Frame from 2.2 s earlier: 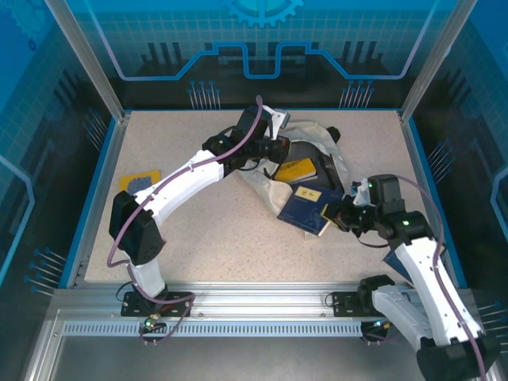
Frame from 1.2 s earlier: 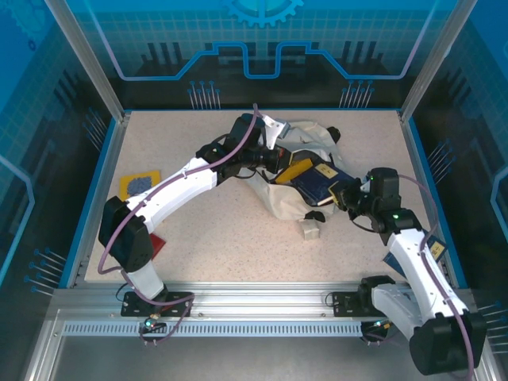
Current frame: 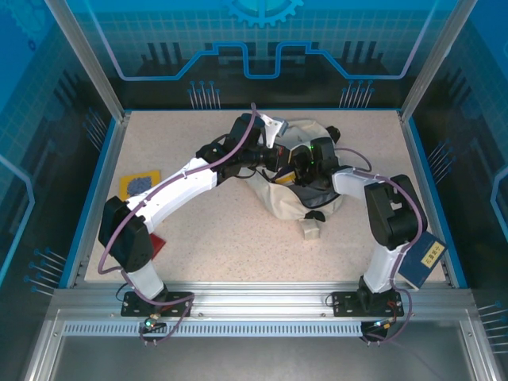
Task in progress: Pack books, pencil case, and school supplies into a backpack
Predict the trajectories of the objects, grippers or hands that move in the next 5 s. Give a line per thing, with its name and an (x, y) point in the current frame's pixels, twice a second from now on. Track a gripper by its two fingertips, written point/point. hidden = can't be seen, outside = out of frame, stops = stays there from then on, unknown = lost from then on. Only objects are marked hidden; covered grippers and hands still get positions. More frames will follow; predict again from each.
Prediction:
yellow illustrated book: (141, 198) (141, 198) (141, 198) (141, 198) (145, 197) (167, 191) (187, 188) (187, 188) (203, 189) (211, 190) (217, 199)
robot's left gripper: (291, 151)/(291, 151) (288, 151)/(288, 151) (238, 163)/(262, 161) (162, 176)/(186, 163) (154, 184)/(175, 169) (192, 178)/(207, 159) (171, 173)/(189, 155) (157, 187)/(177, 171) (173, 198)/(190, 183) (197, 208)/(209, 199) (197, 205)/(206, 198)
robot's right gripper: (288, 158)/(291, 171) (303, 181)/(313, 201) (328, 181)/(348, 200) (303, 179)/(329, 191) (295, 178)/(322, 189) (296, 177)/(322, 188) (293, 178)/(319, 190) (286, 180)/(313, 190) (271, 178)/(298, 186) (222, 193)/(243, 192) (221, 192)/(237, 189)

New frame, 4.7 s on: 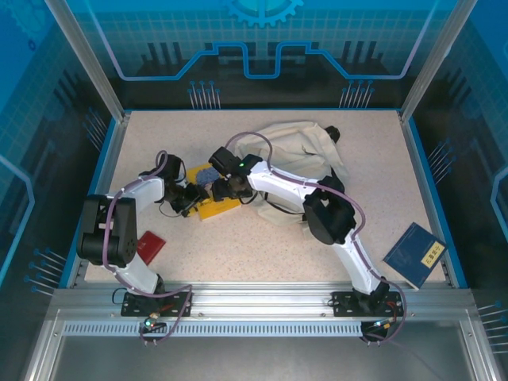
yellow illustrated book: (213, 190) (220, 205) (225, 215) (225, 219) (225, 218) (233, 214) (238, 208) (240, 207) (241, 206) (238, 198) (231, 185)
robot's left gripper: (198, 207)/(208, 199) (194, 204)/(203, 196) (195, 214)/(207, 205) (206, 220)/(213, 214) (208, 219)/(214, 214) (202, 221)/(217, 209) (212, 219)/(225, 207) (221, 218)/(231, 208) (222, 217)/(233, 207) (226, 214)/(234, 206) (232, 206)/(236, 202)
robot's right gripper: (220, 193)/(239, 191) (223, 195)/(237, 191) (235, 221)/(253, 215) (235, 223)/(250, 220) (234, 217)/(240, 216) (252, 215)/(252, 215) (257, 209)/(257, 209) (258, 206)/(258, 206) (262, 205)/(262, 205) (264, 203)/(264, 203) (261, 195)/(269, 200)

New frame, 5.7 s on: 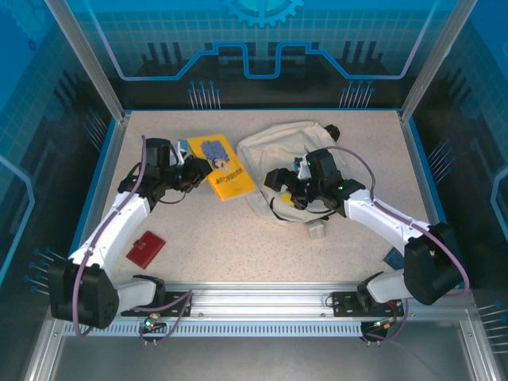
yellow illustrated book: (221, 167) (229, 142) (231, 136) (248, 142) (317, 157) (368, 178) (371, 190) (371, 191) (366, 189) (349, 181) (321, 180)
robot's left gripper: (211, 168)/(213, 165) (220, 141)/(221, 137) (221, 138)/(222, 134) (221, 153)/(225, 137) (249, 171)/(268, 166) (303, 198)/(321, 207) (312, 204)/(323, 216) (315, 206)/(317, 208) (311, 185)/(311, 186) (304, 153)/(304, 153) (305, 151)/(306, 151)
robot's right gripper: (266, 181)/(282, 195) (254, 155)/(258, 177) (251, 141)/(249, 157) (260, 150)/(261, 153) (331, 160)/(333, 163) (378, 185)/(380, 188) (375, 194)/(376, 197) (375, 194)/(377, 197) (380, 200)/(382, 203) (358, 188)/(360, 190) (331, 182)/(332, 185)

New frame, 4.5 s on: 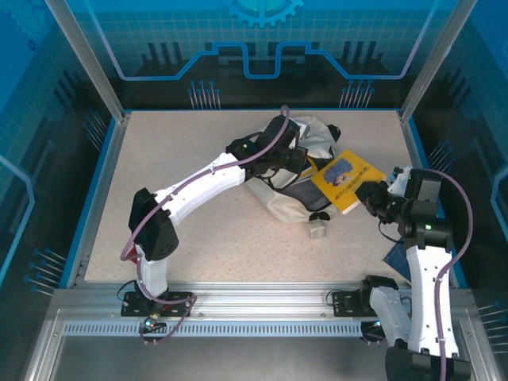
cream backpack: (295, 170) (295, 170) (295, 170) (295, 170) (293, 169) (281, 171) (270, 172) (263, 173) stops
yellow illustrated book: (349, 181) (321, 180) (311, 171) (301, 167) (298, 168) hidden hidden hidden hidden hidden hidden
blue book with yellow label: (415, 256) (415, 256) (415, 256) (415, 256) (415, 256) (415, 256) (415, 256) (415, 256) (412, 253) (379, 227) (362, 225)
robot's left gripper: (304, 153)/(304, 153) (305, 151)/(306, 151) (306, 151)/(306, 151) (304, 150)/(305, 150) (296, 144)/(297, 144) (271, 136)/(272, 136) (232, 133)/(239, 132) (222, 146)/(247, 144) (223, 150)/(249, 148) (239, 158)/(264, 155) (274, 179)/(297, 179)
robot's right gripper: (359, 188)/(361, 190) (331, 183)/(332, 185) (319, 173)/(320, 175) (299, 165)/(302, 171) (293, 164)/(301, 179) (311, 187)/(320, 197) (363, 193)/(383, 215) (402, 225)/(418, 251) (390, 227)/(406, 252) (354, 208)/(373, 228) (308, 208)/(328, 224)

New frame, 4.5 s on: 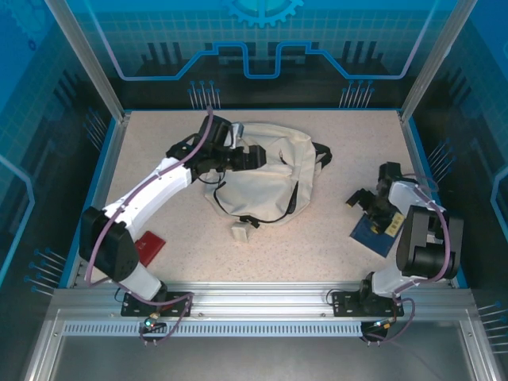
blue book with yellow label: (379, 227) (362, 225) (345, 223) (332, 221) (331, 221) (329, 220) (325, 210) (316, 189) (298, 176) (286, 170) (270, 153)
robot's left gripper: (239, 158)/(264, 156) (274, 180)/(297, 179) (303, 203)/(318, 203) (315, 219)/(324, 220) (315, 222)/(320, 222) (314, 221)/(318, 221) (312, 219)/(321, 220) (280, 160)/(301, 156) (272, 171)/(288, 161) (277, 162)/(280, 158) (260, 144)/(261, 142)
robot's right gripper: (354, 208)/(372, 228) (309, 209)/(329, 224) (346, 212)/(361, 223) (342, 220)/(357, 229) (339, 221)/(351, 228) (339, 209)/(344, 212) (344, 211)/(344, 211) (340, 186)/(340, 186) (311, 170)/(311, 170) (305, 167)/(305, 167) (294, 166)/(304, 184)

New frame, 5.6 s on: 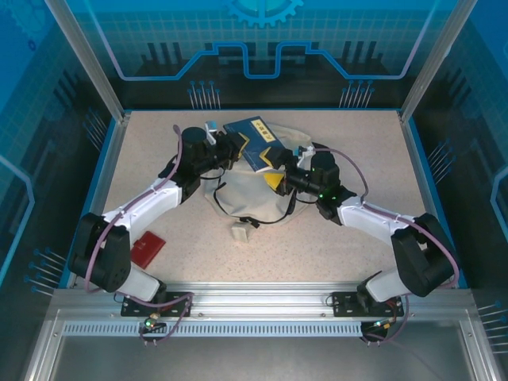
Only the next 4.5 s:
cream backpack: (263, 173) (263, 173) (263, 173) (263, 173) (263, 173) (264, 173) (270, 174) (277, 175) stops
blue book with yellow label: (256, 144) (263, 148) (298, 160) (332, 173) (333, 177) (333, 182) (327, 184) (319, 187) (300, 185) (287, 180)
robot's left gripper: (247, 138)/(248, 136) (245, 145)/(247, 139) (245, 163)/(264, 159) (249, 197)/(267, 208) (249, 202)/(257, 210) (259, 198)/(259, 199) (281, 167)/(282, 168) (290, 139)/(291, 139) stops
robot's right gripper: (264, 152)/(266, 172) (273, 156)/(273, 158) (307, 163)/(308, 164) (343, 185)/(345, 186) (342, 186)/(343, 188) (342, 186)/(343, 188) (352, 194)/(353, 196) (333, 190)/(334, 192) (308, 188)/(309, 189) (290, 180)/(291, 183)

